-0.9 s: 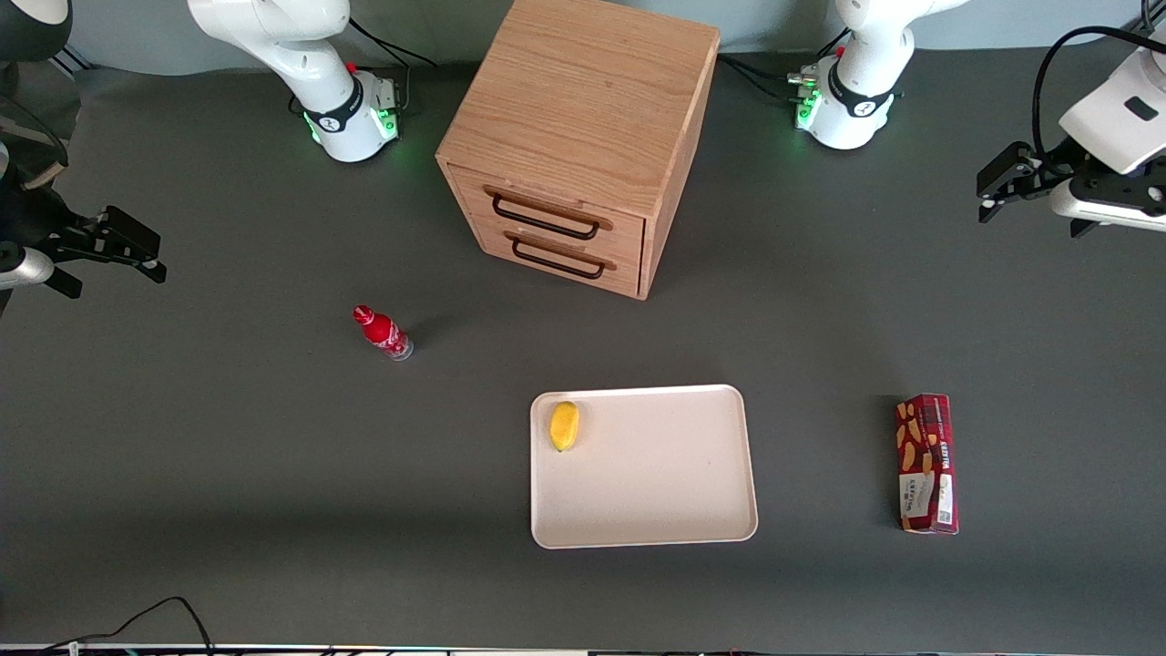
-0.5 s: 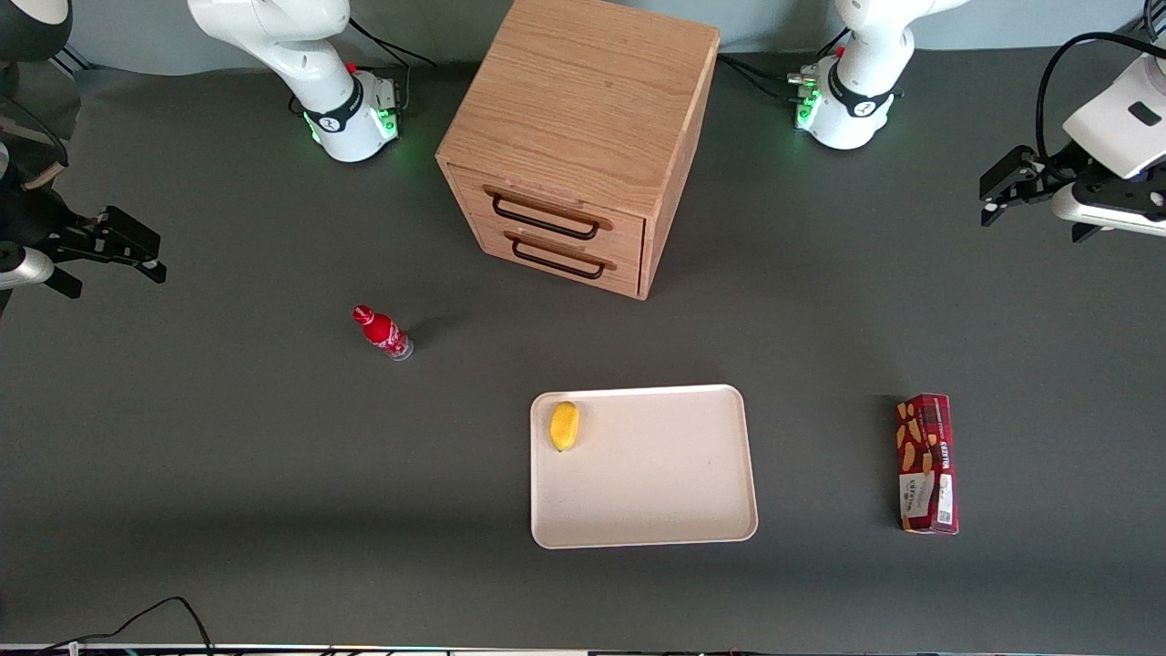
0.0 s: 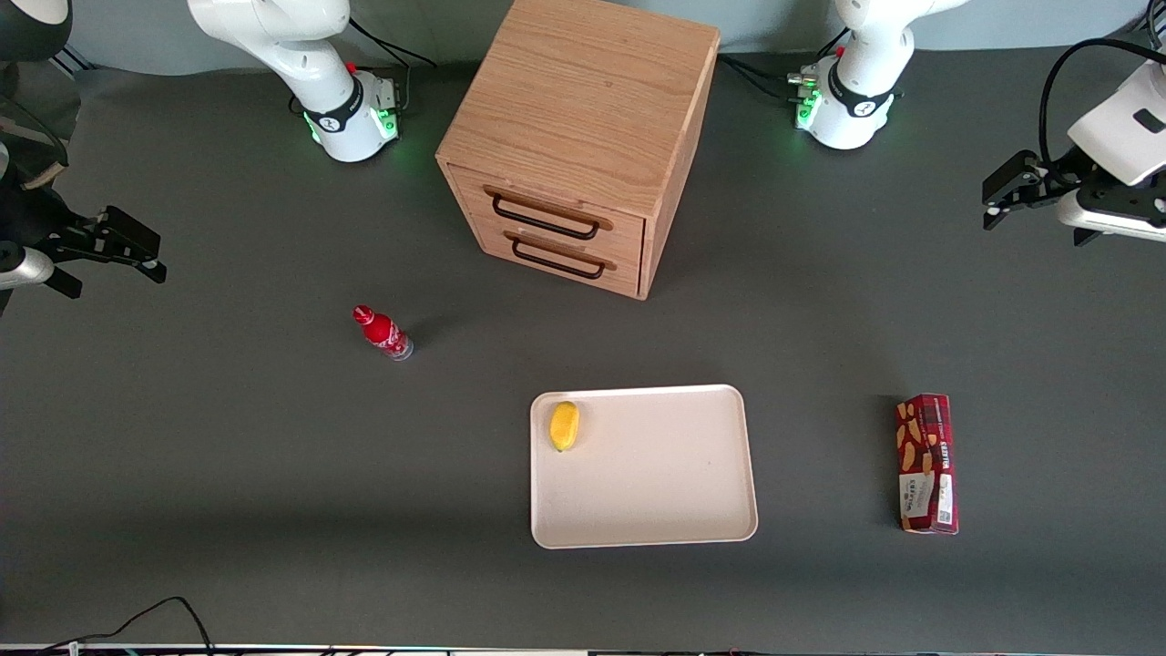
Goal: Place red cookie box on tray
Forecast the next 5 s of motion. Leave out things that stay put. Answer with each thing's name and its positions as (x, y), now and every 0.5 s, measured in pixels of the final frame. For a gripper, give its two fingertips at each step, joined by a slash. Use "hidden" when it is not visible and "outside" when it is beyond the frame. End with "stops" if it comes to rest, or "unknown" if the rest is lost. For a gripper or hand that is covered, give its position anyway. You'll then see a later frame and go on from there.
red cookie box: (925, 463) (925, 463) (925, 463) (925, 463) (925, 463) (929, 468) (931, 445) (825, 379) (729, 428) (722, 440) (716, 450)
gripper: (987, 226)/(1070, 241) (1027, 344)/(1110, 360) (973, 470)/(1042, 478) (931, 488)/(992, 494) (911, 486)/(964, 491) (932, 494)/(943, 495) (935, 474)/(945, 475) (832, 410)/(842, 410) (735, 456)/(743, 456) (715, 473)/(723, 472) (711, 478)/(728, 477)

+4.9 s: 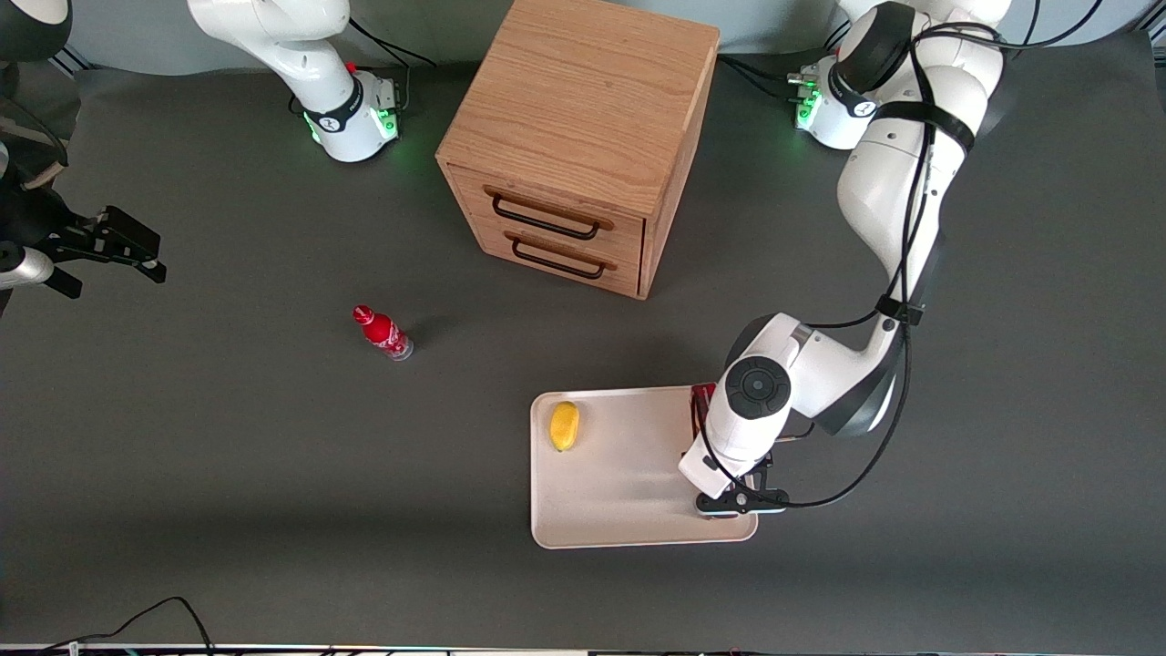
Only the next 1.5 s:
gripper: (712, 477)/(725, 476) (726, 479)/(781, 475) (866, 427)/(938, 434) (967, 341)/(1046, 354)

